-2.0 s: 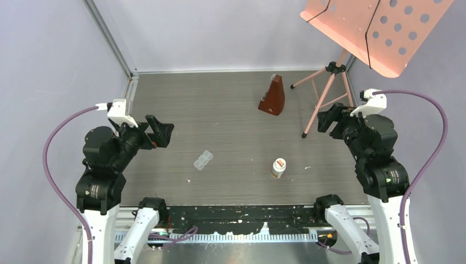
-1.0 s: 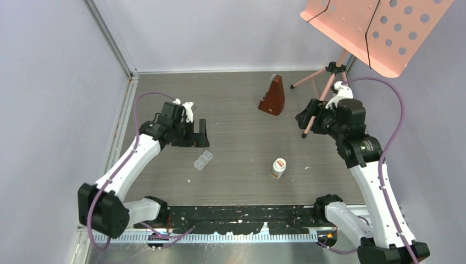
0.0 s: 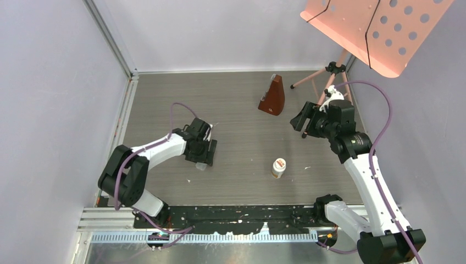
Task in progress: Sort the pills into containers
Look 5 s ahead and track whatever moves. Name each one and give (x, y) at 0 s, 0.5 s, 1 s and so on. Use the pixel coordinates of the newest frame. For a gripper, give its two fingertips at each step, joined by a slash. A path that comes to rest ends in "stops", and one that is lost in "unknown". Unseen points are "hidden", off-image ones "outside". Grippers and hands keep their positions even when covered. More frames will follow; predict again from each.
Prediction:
clear plastic pill organizer: (203, 160) (202, 160) (231, 142) (246, 130) (249, 121) (243, 115) (242, 112) (240, 112) (237, 110) (227, 117) (224, 118)
robot's left gripper: (198, 161)/(211, 164) (200, 160)/(208, 161) (228, 143)/(235, 143) (247, 131)/(249, 131) (252, 122)/(251, 121) (244, 116)/(246, 116) (243, 113)/(246, 112) (242, 114)/(244, 113) (235, 113)/(242, 111) (215, 113)/(230, 114) (212, 119)/(225, 115)
robot's right gripper: (292, 121)/(308, 125) (291, 123)/(306, 127) (278, 125)/(289, 128) (247, 132)/(254, 129) (251, 129)/(259, 125) (246, 125)/(254, 123) (240, 123)/(247, 122) (236, 125)/(239, 123) (232, 123)/(236, 121) (226, 130)/(233, 124) (224, 131)/(231, 124)

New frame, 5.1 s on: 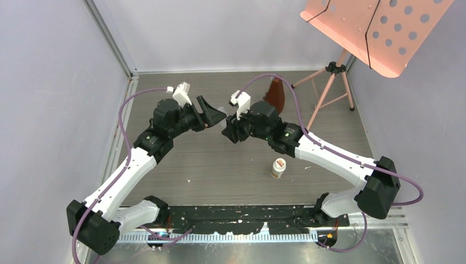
clear plastic pill organizer: (223, 118) (221, 116) (222, 118) (225, 119) (221, 119) (216, 118) (214, 117) stops
robot's left gripper: (213, 118)/(225, 114) (219, 118)/(225, 114) (218, 118)/(222, 118) (224, 120)/(227, 121) (219, 119)/(223, 119) (215, 118)/(218, 118) (213, 118)/(216, 117) (212, 118)/(215, 117) stops
robot's right gripper: (223, 132)/(231, 125) (219, 129)/(227, 122) (219, 132)/(233, 120) (237, 126)/(250, 117) (222, 137)/(236, 128) (213, 126)/(225, 119) (210, 127)/(221, 120) (210, 128)/(218, 123) (214, 132)/(220, 126) (223, 128)/(231, 122) (231, 121)/(239, 117)

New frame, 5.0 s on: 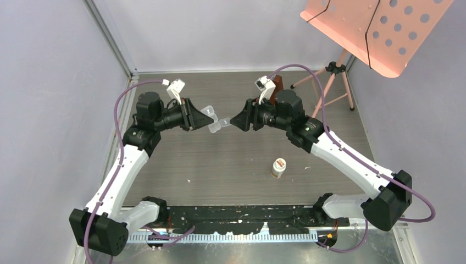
clear plastic pill organizer: (213, 119) (213, 119) (211, 117) (211, 119) (212, 124) (216, 132) (223, 152) (225, 159) stops
robot's left gripper: (210, 119)/(213, 120) (212, 120)/(214, 120) (209, 116)/(211, 116) (210, 119)/(212, 119) (208, 123)/(213, 124) (182, 125)/(199, 124) (186, 134)/(202, 132) (189, 137)/(204, 135) (188, 137)/(204, 137) (200, 141)/(215, 145) (202, 143)/(218, 147)
robot's right gripper: (231, 121)/(239, 118) (228, 126)/(234, 123) (225, 133)/(231, 127) (219, 126)/(225, 119) (222, 124)/(223, 124) (226, 130)/(227, 129) (229, 150)/(230, 150) (231, 155)/(233, 154) (233, 148)/(246, 138) (267, 148)/(287, 141) (271, 165)/(291, 159)

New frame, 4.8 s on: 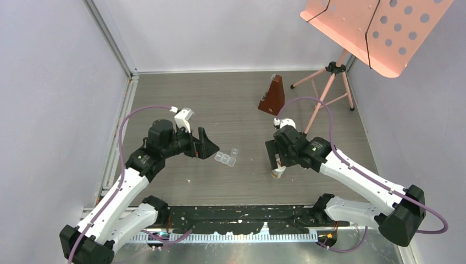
white-capped pill bottle: (279, 168) (279, 168) (276, 168) (273, 165) (260, 163) (250, 159) (248, 155) (245, 155) stops
robot's left gripper: (203, 143)/(219, 147) (203, 144)/(219, 149) (208, 145)/(223, 151) (221, 148)/(233, 158) (238, 148)/(246, 166) (246, 148)/(251, 169) (246, 148)/(250, 160) (243, 149)/(247, 161) stops
robot's right gripper: (273, 162)/(293, 156) (271, 169)/(289, 165) (271, 169)/(283, 166) (269, 164)/(281, 162) (258, 159)/(269, 156) (246, 156)/(256, 154) (240, 152)/(250, 151) (241, 150)/(256, 144) (248, 152)/(261, 140) (250, 153)/(256, 146) (256, 150)/(256, 150)

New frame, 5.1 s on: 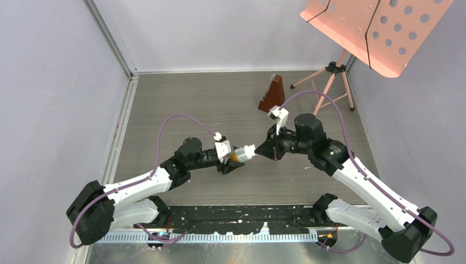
white-capped pill bottle: (243, 154) (244, 155) (242, 152) (242, 152) (241, 148) (242, 145) (241, 143) (240, 141) (238, 141) stops
robot's left gripper: (241, 151)/(244, 163) (241, 151)/(245, 164) (242, 148)/(246, 161) (243, 148)/(247, 161) (244, 139)/(251, 152) (245, 139)/(251, 150) (244, 139)/(250, 150) (244, 137)/(250, 148) (242, 136)/(249, 146) (240, 137)/(246, 148) (238, 137)/(245, 148)
robot's right gripper: (256, 150)/(256, 150) (254, 150)/(258, 146) (246, 155)/(256, 147) (242, 150)/(248, 146) (240, 144)/(250, 142) (240, 142)/(256, 139) (242, 137)/(256, 134) (243, 131)/(248, 130) (241, 130)/(246, 130) (240, 124)/(245, 133) (241, 130)/(254, 125)

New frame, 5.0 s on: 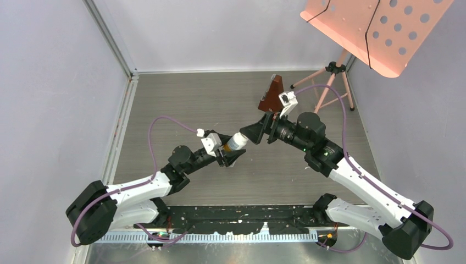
white-capped pill bottle: (235, 143) (235, 143) (236, 142) (236, 141) (237, 139) (250, 132) (248, 129) (243, 136) (239, 135) (237, 137) (236, 138)
robot's left gripper: (238, 137)/(245, 148) (239, 137)/(245, 148) (238, 138)/(245, 149) (238, 137)/(244, 148) (238, 135)/(244, 146) (223, 124)/(240, 142) (224, 126)/(239, 147) (237, 126)/(245, 150) (240, 130)/(244, 146) (239, 127)/(245, 149) (240, 132)/(244, 146)
robot's right gripper: (241, 129)/(254, 125) (243, 132)/(257, 122) (248, 129)/(261, 122) (250, 128)/(259, 124) (247, 126)/(249, 126) (247, 122)/(248, 122) (249, 117)/(249, 117) (247, 122)/(247, 122) (243, 121)/(244, 121) stops

